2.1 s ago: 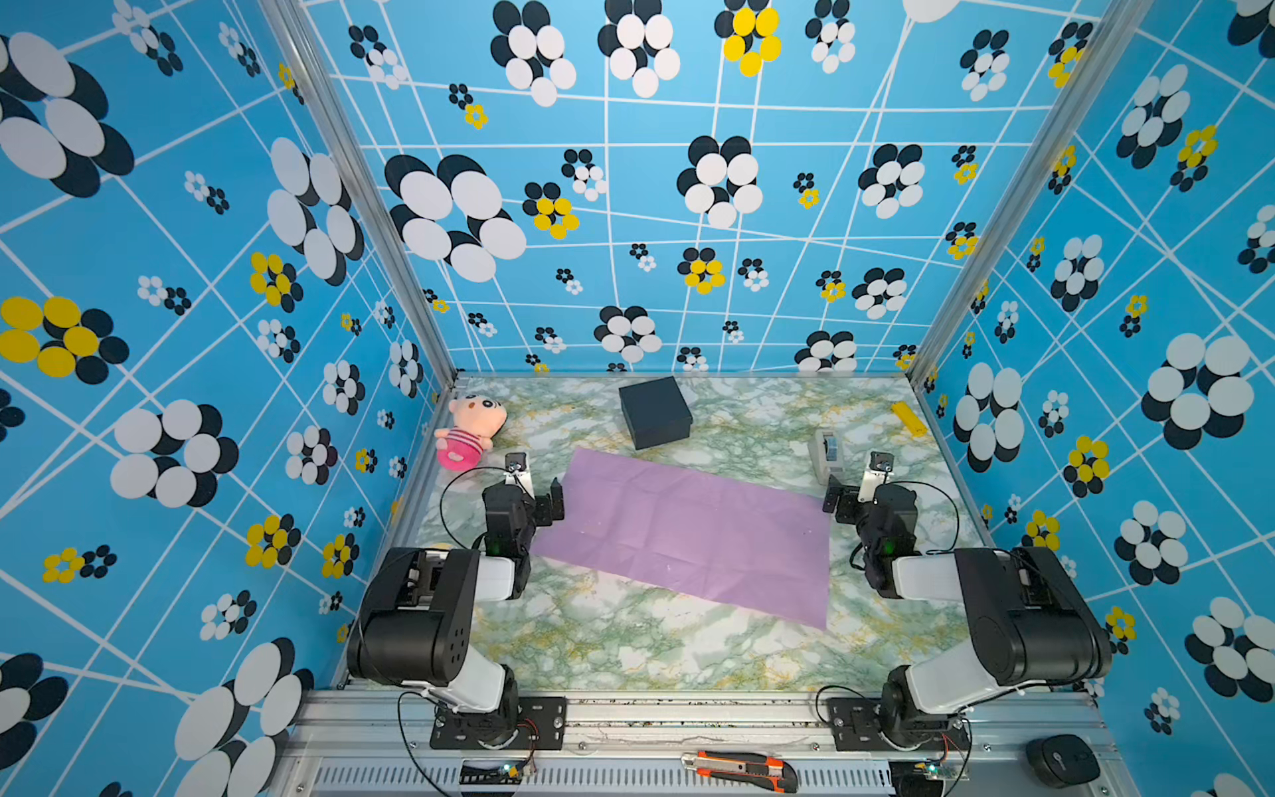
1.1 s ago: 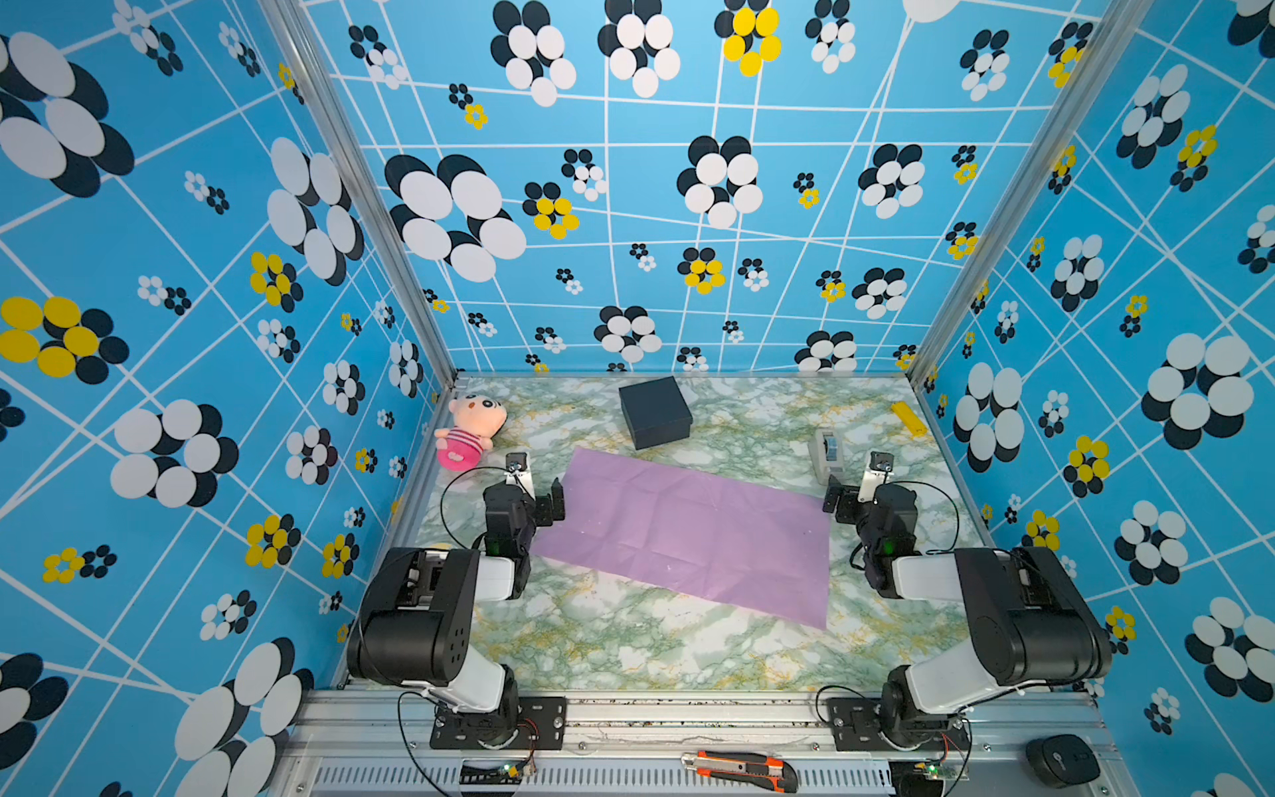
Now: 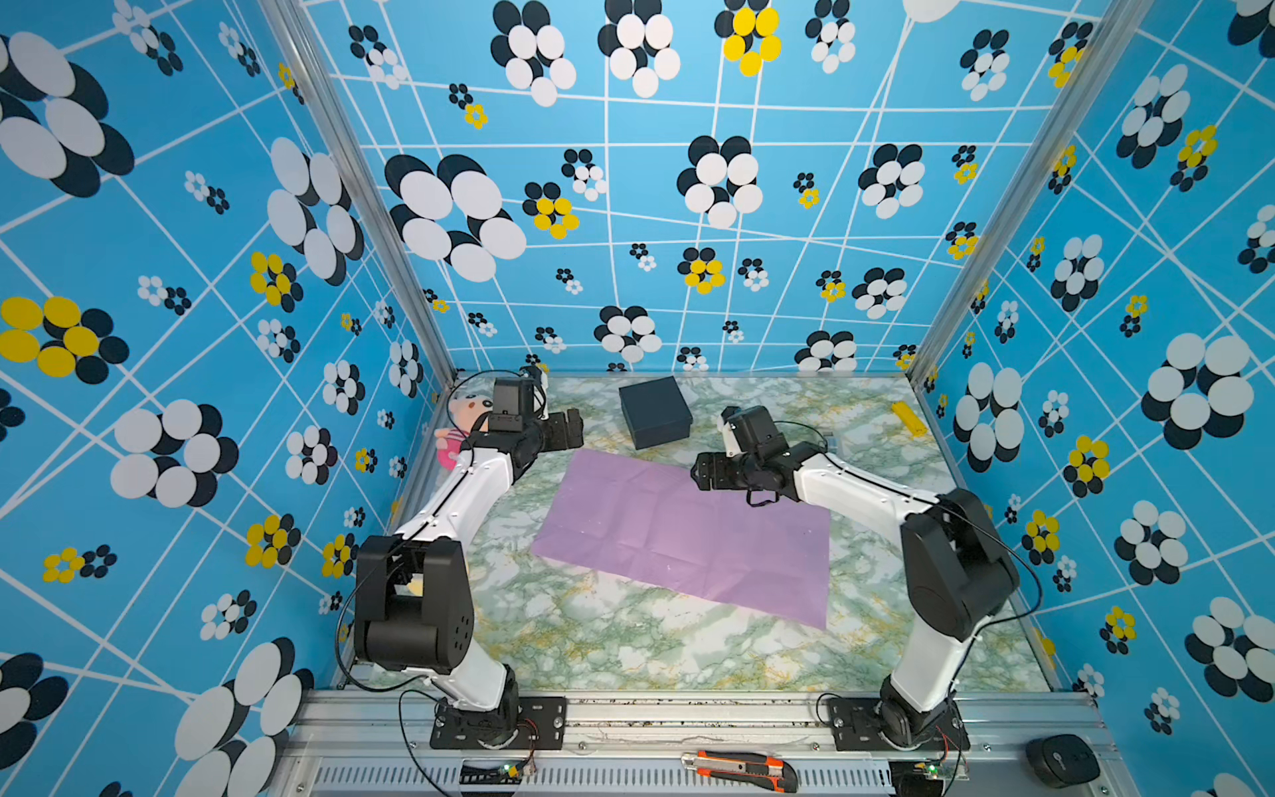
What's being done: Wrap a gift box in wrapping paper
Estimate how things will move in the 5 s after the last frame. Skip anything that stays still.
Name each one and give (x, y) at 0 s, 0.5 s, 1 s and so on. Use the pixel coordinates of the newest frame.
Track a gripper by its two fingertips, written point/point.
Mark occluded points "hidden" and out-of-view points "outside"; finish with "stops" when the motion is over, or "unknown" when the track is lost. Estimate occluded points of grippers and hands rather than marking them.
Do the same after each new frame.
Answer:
purple wrapping paper: (685, 534) (685, 534) (685, 535) (683, 546) (683, 562) (684, 562) (685, 564) (685, 564) (685, 559) (685, 542) (685, 542)
robot's left gripper: (536, 428)/(580, 423) (547, 442)/(588, 434) (551, 434)/(590, 425) (564, 433)/(602, 425) (585, 461)/(618, 452) (578, 487)/(612, 477) (562, 483)/(600, 472) (550, 481)/(588, 469) (557, 480)/(594, 468) (584, 420)/(617, 410) (607, 403)/(636, 393)
robot's right gripper: (693, 472)/(729, 472) (663, 462)/(696, 463) (651, 455)/(681, 456) (630, 480)/(655, 476) (709, 456)/(739, 463) (801, 521)/(837, 545) (733, 561)/(771, 568) (668, 631)/(707, 629) (669, 616)/(707, 619) (672, 554)/(708, 557) (691, 411)/(720, 425)

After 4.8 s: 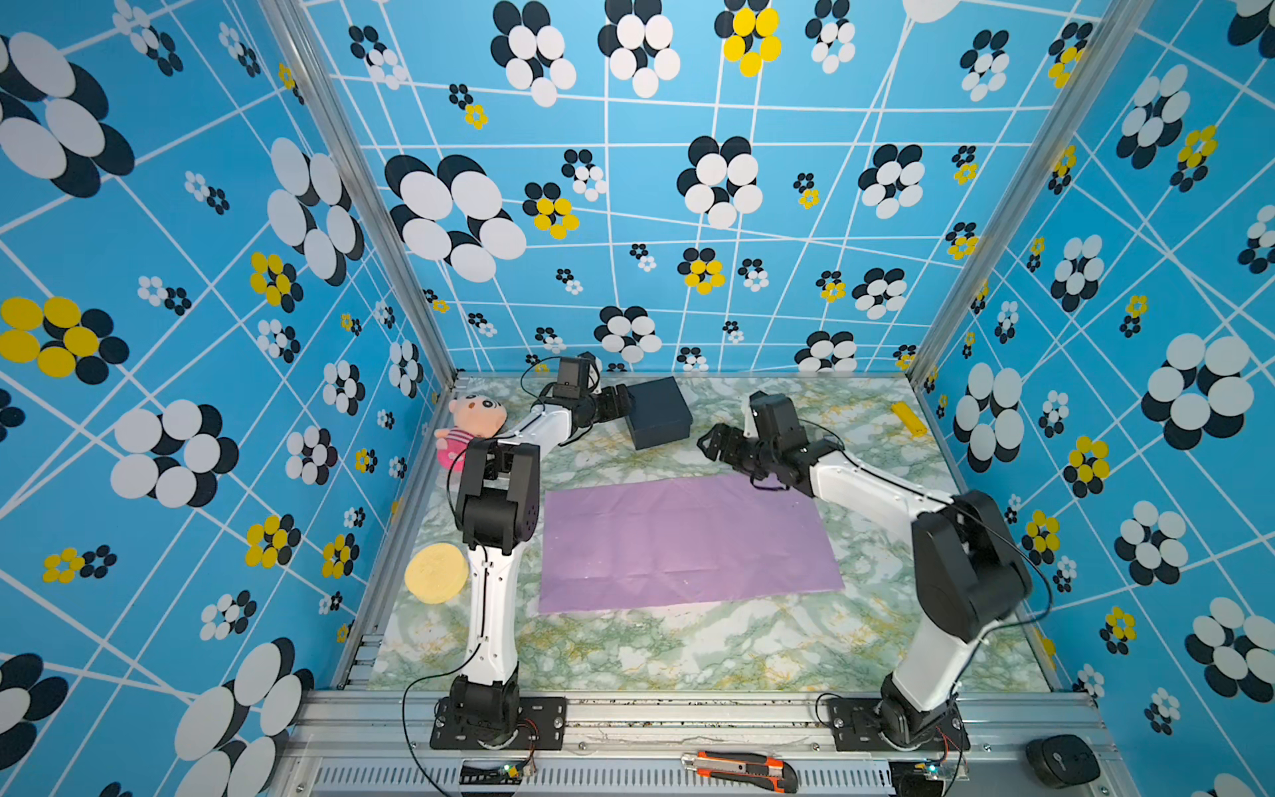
dark navy gift box: (655, 412) (657, 412) (657, 415) (663, 422) (671, 430) (675, 434) (676, 436) (679, 442) (685, 448) (690, 453) (693, 456)
robot's left gripper: (603, 408)/(633, 398) (610, 402)/(638, 392) (624, 406)/(649, 397) (636, 418)/(661, 411) (642, 427)/(666, 419) (647, 434)/(671, 426) (647, 434)/(671, 425) (651, 436)/(674, 427) (658, 443)/(682, 435) (660, 416)/(685, 410) (677, 429)/(698, 424)
robot's right gripper: (699, 442)/(730, 456) (672, 397)/(696, 408) (665, 409)/(683, 419) (673, 425)/(690, 436) (675, 432)/(694, 444) (679, 437)/(699, 449) (677, 437)/(697, 448) (677, 445)/(698, 457) (684, 449)/(714, 464) (732, 487)/(755, 503) (737, 496)/(756, 511)

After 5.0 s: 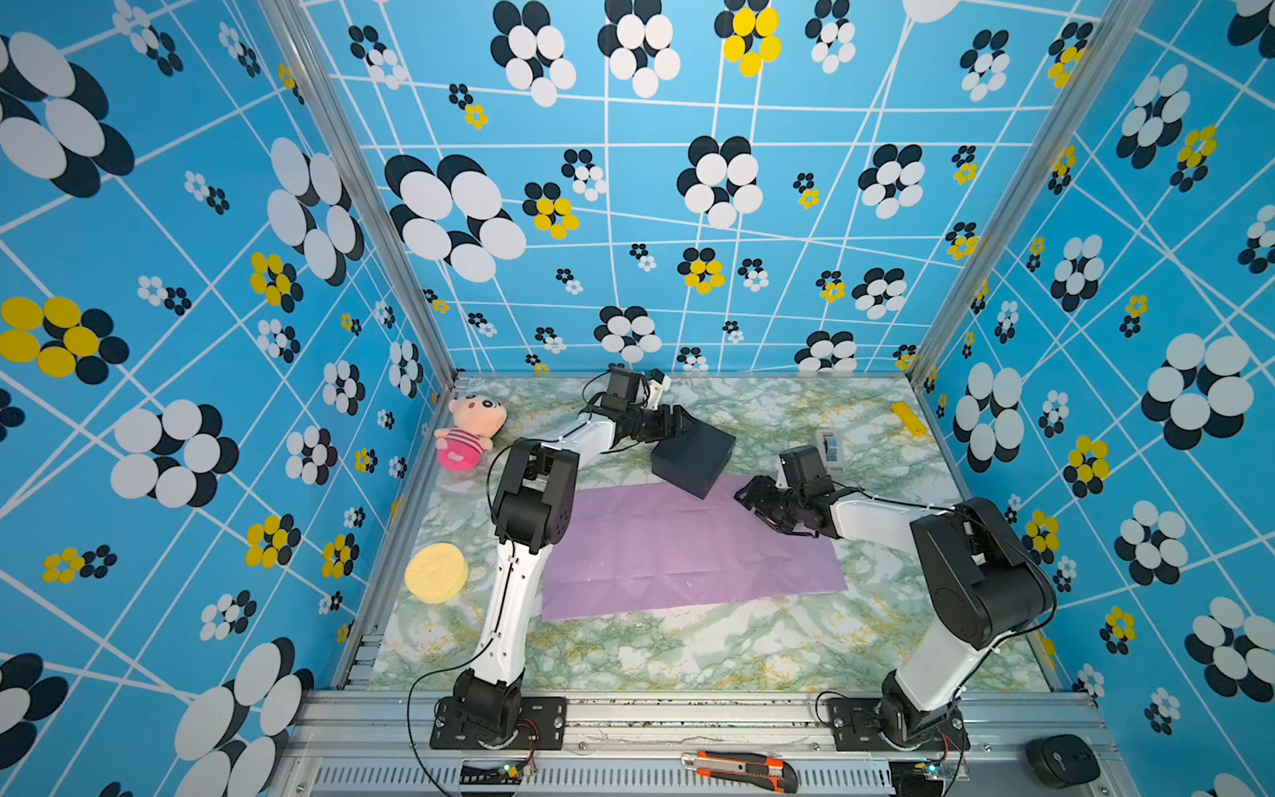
dark navy gift box: (693, 456) (711, 468) (711, 470) (711, 470) (705, 477) (690, 494) (681, 509) (679, 512) (678, 515) (684, 518) (693, 522)
robot's left gripper: (677, 429)/(698, 424) (683, 452)/(702, 449) (640, 473)/(664, 471) (609, 543)/(635, 538) (605, 534)/(631, 529) (603, 533)/(629, 528) (602, 533)/(628, 528) (600, 500)/(631, 494) (636, 491)/(662, 484) (649, 515)/(675, 509) (649, 474)/(678, 473)
robot's right gripper: (737, 496)/(756, 511) (740, 495)/(759, 510) (740, 427)/(776, 437) (699, 433)/(730, 434) (688, 442)/(710, 443) (669, 460)/(685, 460) (664, 479)/(675, 478) (715, 459)/(734, 462) (735, 515)/(752, 527) stops

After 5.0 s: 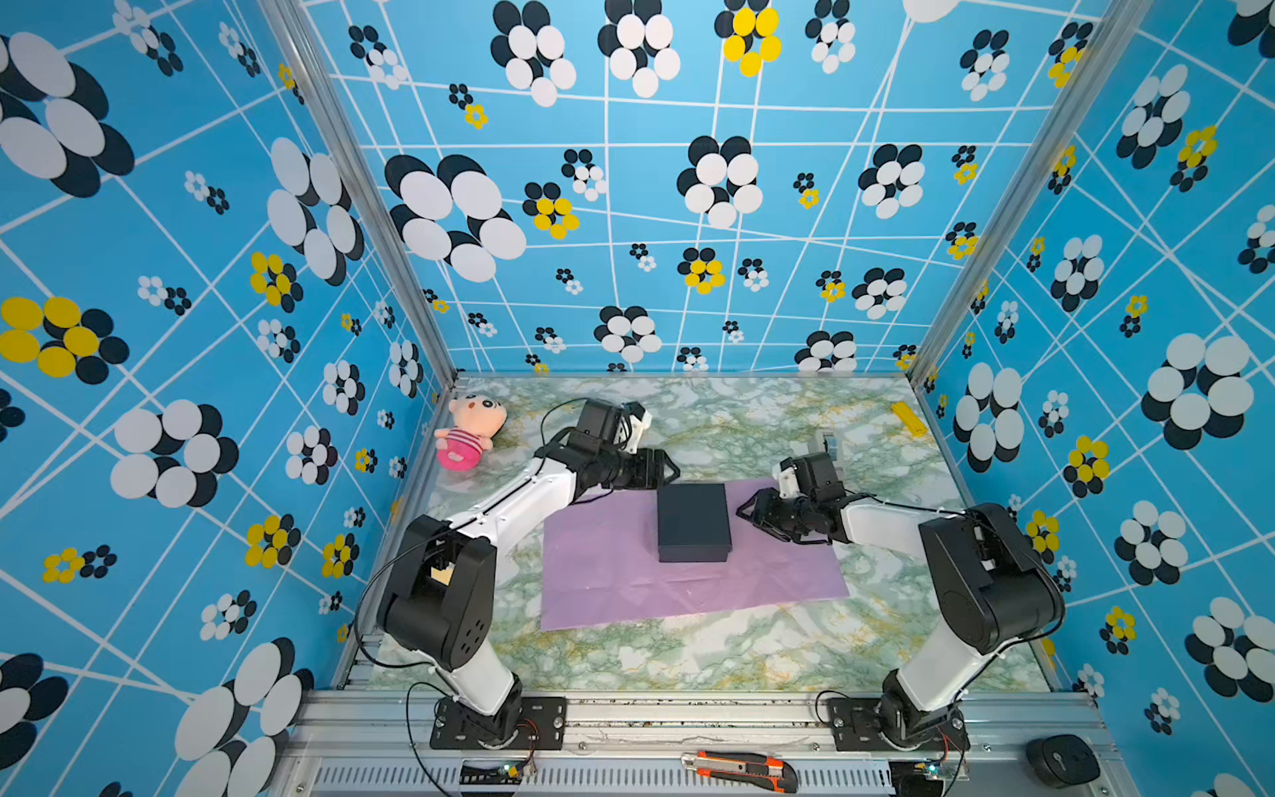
robot's left gripper: (649, 475)/(678, 473) (707, 467)/(728, 478) (716, 489)/(732, 499) (713, 500)/(729, 510) (668, 463)/(692, 464) (619, 520)/(645, 510) (592, 545)/(620, 531) (587, 550)/(616, 537) (615, 523)/(641, 512) (646, 519)/(671, 510) (655, 518)/(679, 510)
robot's right gripper: (739, 512)/(754, 523) (740, 513)/(756, 523) (740, 513)/(756, 523) (741, 513)/(756, 523) (741, 506)/(767, 520) (707, 471)/(738, 478) (704, 495)/(733, 505) (696, 494)/(718, 502) (733, 492)/(756, 503) (748, 528)/(770, 540) (748, 527)/(769, 538)

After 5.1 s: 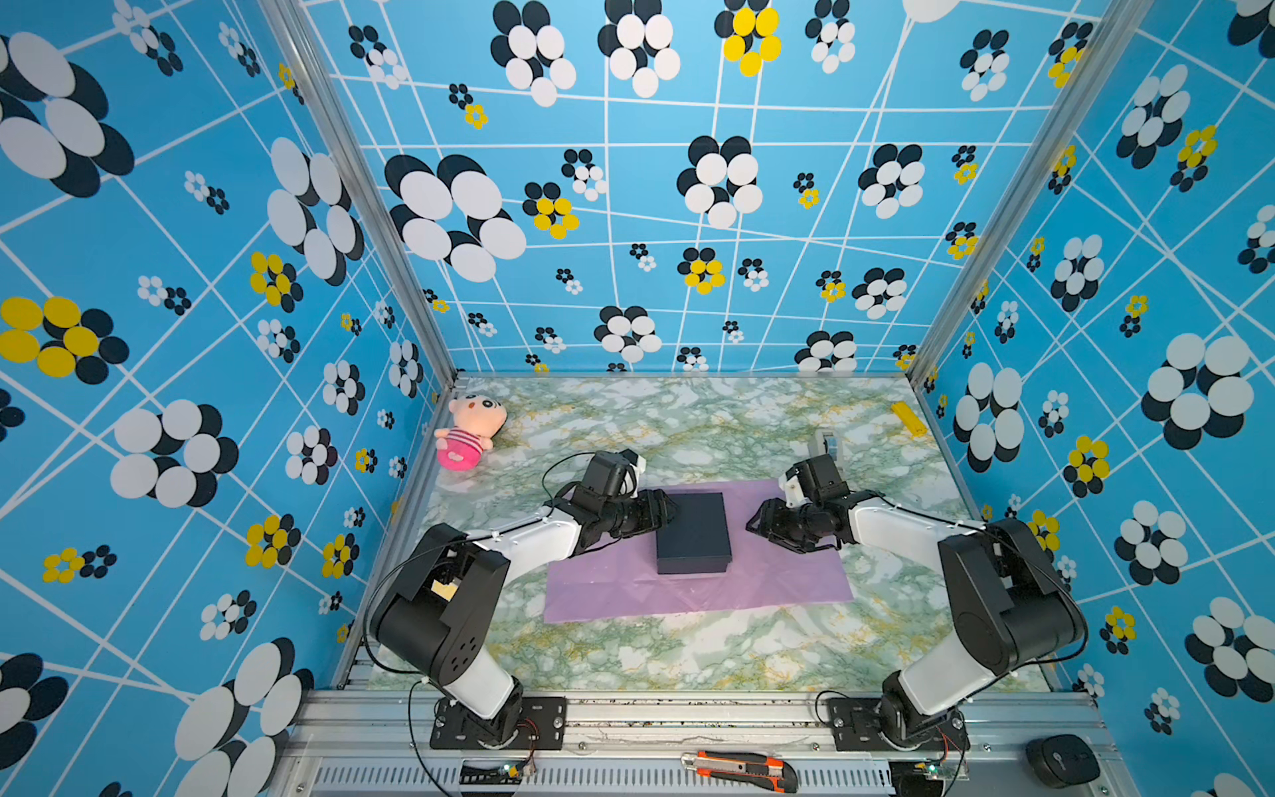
purple wrapping paper: (693, 548) (693, 548) (693, 548) (693, 548) (693, 546) (693, 544) (697, 542) (697, 544) (693, 542) (677, 543) (653, 546)
robot's left gripper: (656, 518)/(680, 510) (658, 518)/(682, 510) (653, 488)/(681, 484) (677, 505)/(705, 503) (675, 514)/(702, 511) (676, 512)/(703, 510) (677, 511)/(704, 509) (676, 511)/(703, 509) (645, 494)/(674, 489) (647, 529)/(669, 523) (651, 530)/(672, 524)
robot's right gripper: (748, 527)/(769, 538) (747, 527)/(769, 538) (796, 488)/(825, 509) (828, 524)/(858, 550) (800, 511)/(822, 535) (789, 492)/(804, 512) (791, 491)/(806, 507) (809, 522)/(819, 528) (811, 515)/(812, 516) (776, 494)/(777, 494) (708, 490)/(708, 490)

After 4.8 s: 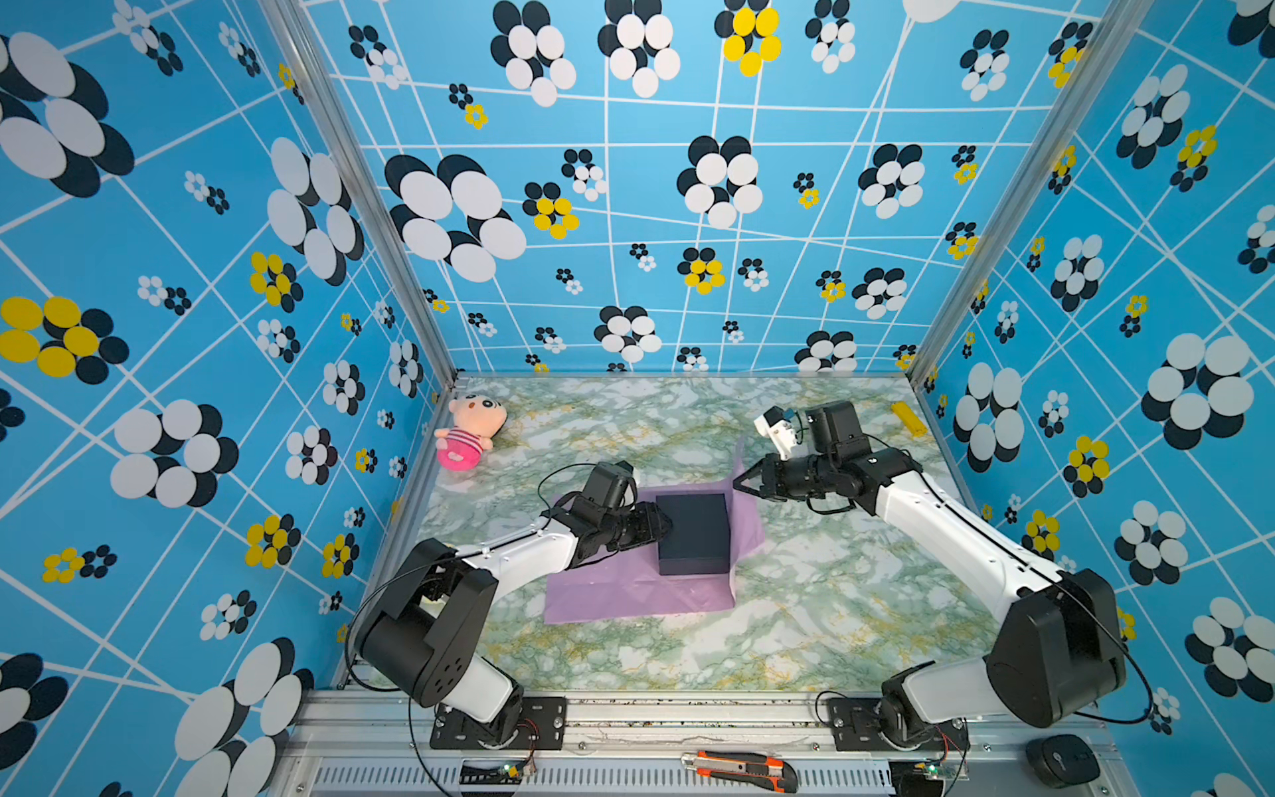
robot's left gripper: (651, 530)/(671, 524) (653, 529)/(672, 523) (654, 529)/(670, 523) (656, 529)/(670, 523) (640, 528)/(658, 519) (639, 510)/(658, 500) (654, 521)/(664, 516) stops
robot's right gripper: (734, 485)/(735, 485) (691, 500)/(691, 500) (679, 510)/(679, 510) (671, 513)/(671, 513) (670, 521)/(671, 522) (665, 523)/(674, 525) (663, 521)/(673, 522) (727, 490)/(751, 497) (702, 519)/(726, 523) (701, 522)/(727, 522) (700, 515)/(735, 516)

